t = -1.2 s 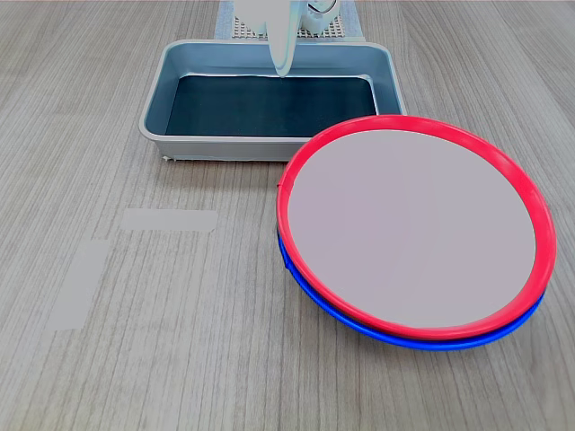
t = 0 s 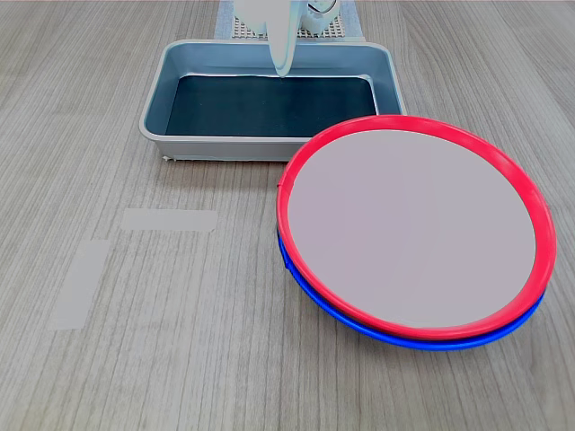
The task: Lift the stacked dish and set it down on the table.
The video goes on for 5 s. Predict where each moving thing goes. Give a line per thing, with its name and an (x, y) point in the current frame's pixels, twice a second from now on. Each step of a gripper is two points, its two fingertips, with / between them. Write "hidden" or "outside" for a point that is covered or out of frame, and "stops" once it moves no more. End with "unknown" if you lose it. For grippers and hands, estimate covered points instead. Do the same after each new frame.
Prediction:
red-rimmed white dish: (416, 229) (416, 229) (417, 229) (419, 231) (429, 221) (447, 206) (241, 149) (133, 226) (133, 248) (135, 244) (135, 242)
white robot gripper: (280, 70)/(283, 76) (311, 53)/(303, 61) (344, 69)/(324, 75) (380, 136)/(347, 134) (390, 145)/(360, 141) (384, 125)/(361, 124) (240, 66)/(244, 74) (152, 141)/(165, 144) (157, 169)/(170, 169) (183, 131)/(190, 133) (209, 66)/(211, 72)

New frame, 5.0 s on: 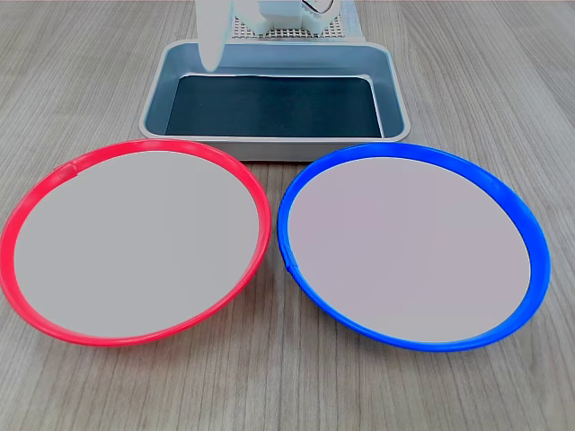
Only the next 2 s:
white robot gripper: (209, 66)/(211, 72) (246, 64)/(249, 71) (269, 65)/(272, 73) stops

